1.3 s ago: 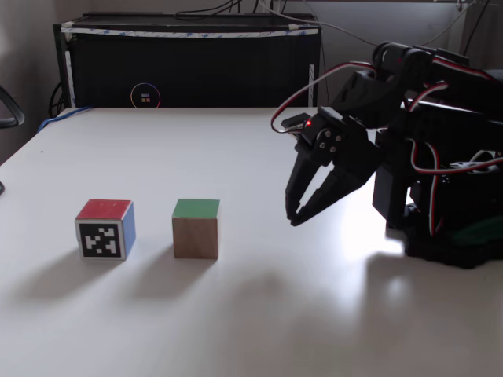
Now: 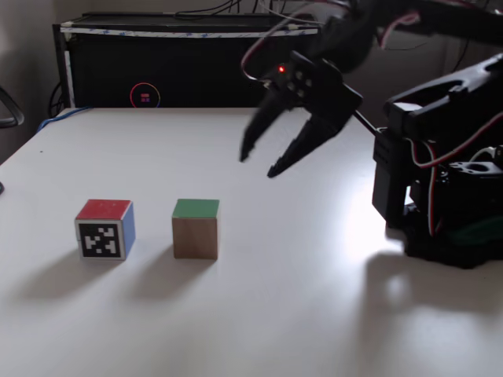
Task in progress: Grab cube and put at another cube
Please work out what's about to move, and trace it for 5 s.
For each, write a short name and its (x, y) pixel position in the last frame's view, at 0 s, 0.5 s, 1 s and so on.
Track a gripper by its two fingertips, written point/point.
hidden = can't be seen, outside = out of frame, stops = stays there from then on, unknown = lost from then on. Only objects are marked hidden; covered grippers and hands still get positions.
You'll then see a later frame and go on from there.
wooden cube with green top: (196, 228) (196, 228) (196, 228) (196, 228) (196, 228) (196, 226) (194, 215) (185, 178) (150, 170) (119, 171) (107, 173)
gripper: (267, 178)/(245, 166) (256, 169)/(197, 150) (248, 191)/(182, 184) (230, 215)/(163, 210) (225, 231)/(160, 226) (221, 239)/(172, 236) (213, 231)/(174, 226) (208, 186)/(165, 177) (171, 187)/(128, 178) (139, 180)/(99, 170) (130, 186)/(90, 176)

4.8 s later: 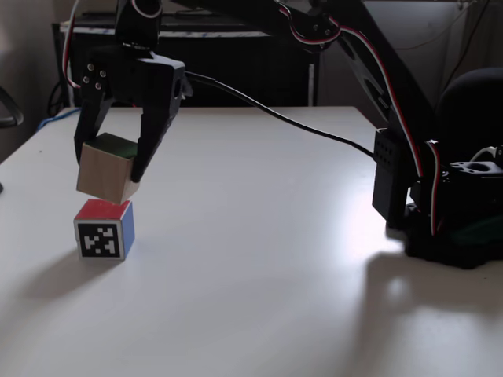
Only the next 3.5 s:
wooden cube with green top: (109, 168) (105, 181) (101, 177) (102, 183) stops
gripper: (132, 181)/(92, 170) (126, 194)/(87, 183) (123, 190)/(86, 178) (124, 192)/(74, 177) (145, 159)/(76, 140) (270, 30)/outside (272, 165)/(265, 158) (290, 216)/(290, 216)

